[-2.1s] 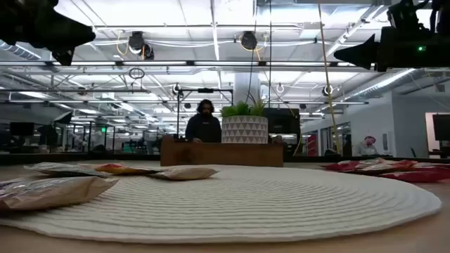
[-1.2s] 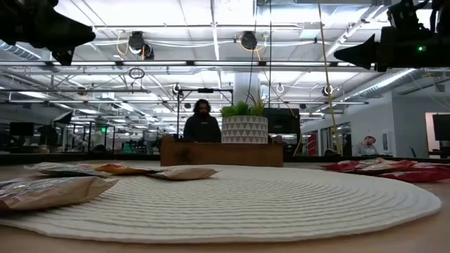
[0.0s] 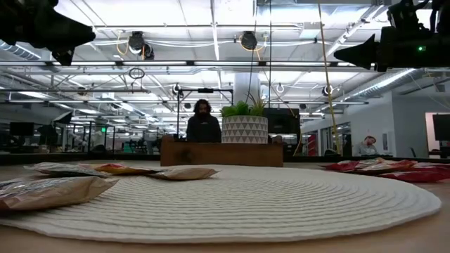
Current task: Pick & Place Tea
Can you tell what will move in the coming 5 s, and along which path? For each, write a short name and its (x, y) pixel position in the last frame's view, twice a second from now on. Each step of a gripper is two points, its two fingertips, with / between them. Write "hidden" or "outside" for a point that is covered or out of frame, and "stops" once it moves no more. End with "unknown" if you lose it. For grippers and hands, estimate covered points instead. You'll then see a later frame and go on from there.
robot's right gripper: (334, 66)/(334, 66) (334, 66)/(334, 66) (334, 66)/(334, 66) (334, 66)/(334, 66) (334, 66)/(334, 66) (334, 66)/(334, 66) (334, 66)/(334, 66) (334, 66)/(334, 66) (334, 66)/(334, 66) (334, 66)/(334, 66) (335, 89)/(335, 89)

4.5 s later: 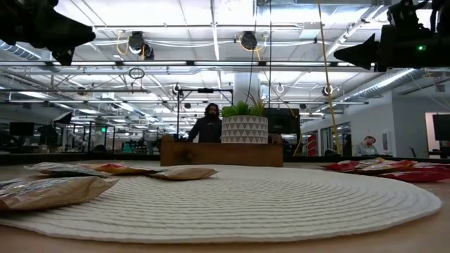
robot's right gripper: (334, 66)/(334, 66) (335, 89)/(335, 89) (334, 86)/(334, 86) (328, 92)/(332, 94) (391, 149)/(399, 144) (381, 168)/(393, 167) (378, 166)/(391, 168) (370, 158)/(382, 166) (371, 160)/(381, 166) (379, 167)/(387, 171) (388, 180)/(393, 177)

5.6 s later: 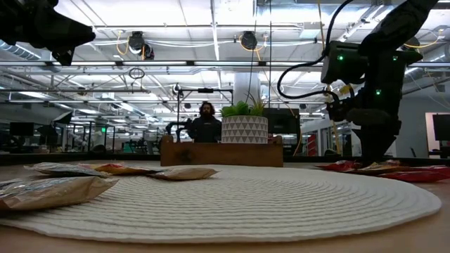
orange tea packet: (377, 164) (364, 147) (343, 127) (307, 102) (289, 91) (272, 94) (256, 97) (248, 94) (246, 88) (244, 84) (236, 84)
robot's left gripper: (97, 35)/(94, 31) (97, 35)/(94, 31) (97, 35)/(94, 31) (97, 35)/(94, 31) (105, 30)/(104, 25) (166, 41)/(169, 29) (229, 80)/(235, 72) (234, 82)/(241, 74) (236, 79)/(243, 70) (236, 79)/(242, 71) (236, 77)/(236, 77)
robot's right gripper: (395, 185)/(395, 185) (374, 158)/(374, 158) (335, 123)/(335, 123) (294, 88)/(294, 88) (285, 90)/(285, 90) (262, 90)/(262, 90) (245, 91)/(245, 91) (245, 85)/(245, 85) (244, 78)/(244, 78) (242, 74)/(242, 74) (241, 80)/(241, 80)

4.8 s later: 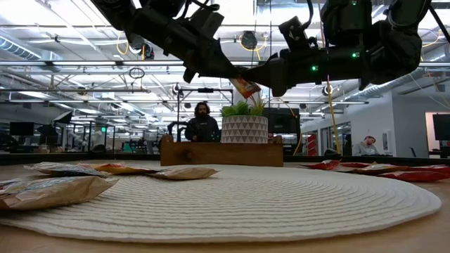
orange tea packet: (244, 84) (224, 86) (178, 117) (183, 125) (188, 133) (190, 139) (189, 143) (188, 146) (188, 146) (188, 146) hidden
robot's left gripper: (239, 76)/(239, 75) (218, 81)/(218, 81) (174, 112)/(174, 112) (187, 109)/(187, 109) (188, 131)/(188, 131) (189, 130)/(188, 130) (184, 124)/(185, 126) (197, 104)/(197, 104) (196, 139)/(196, 139) (191, 153)/(191, 153) (186, 154)/(186, 154)
robot's right gripper: (242, 75)/(242, 75) (242, 86)/(242, 86) stops

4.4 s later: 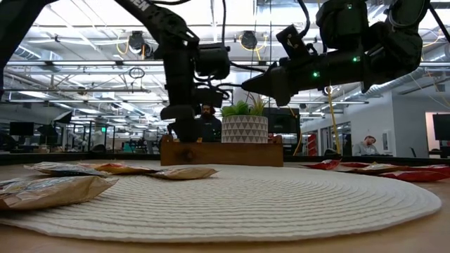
robot's left gripper: (192, 153)/(192, 153) (186, 153)/(186, 153) (189, 161)/(189, 161) (187, 159)/(187, 159) (189, 162)/(188, 162) (188, 158)/(188, 159) (191, 148)/(190, 149) (154, 114)/(154, 112) (68, 154)/(63, 160) (70, 162)/(61, 170) (82, 159)/(74, 162)

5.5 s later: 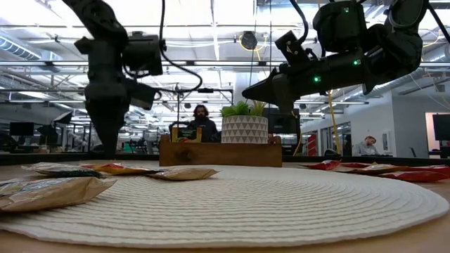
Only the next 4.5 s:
yellow tea packet: (97, 167) (97, 167) (97, 167) (97, 166) (97, 166) (97, 167) (97, 167) (125, 142) (159, 110) (194, 79)
robot's left gripper: (109, 157)/(108, 154) (112, 169)/(109, 159) (117, 169)/(115, 161) (116, 167)/(116, 166) (114, 164)/(114, 164) (95, 140)/(95, 140) (93, 162)/(90, 167) (95, 179)/(91, 182) (105, 151)/(105, 151) (193, 83)/(193, 85)
robot's right gripper: (243, 94)/(243, 94) (242, 94)/(243, 93) (242, 94)/(243, 93) (242, 94)/(243, 93) (242, 94)/(243, 93) (243, 94)/(243, 94) (243, 94)/(243, 94) (243, 94)/(243, 94) (242, 93)/(243, 92) (235, 70)/(235, 71)

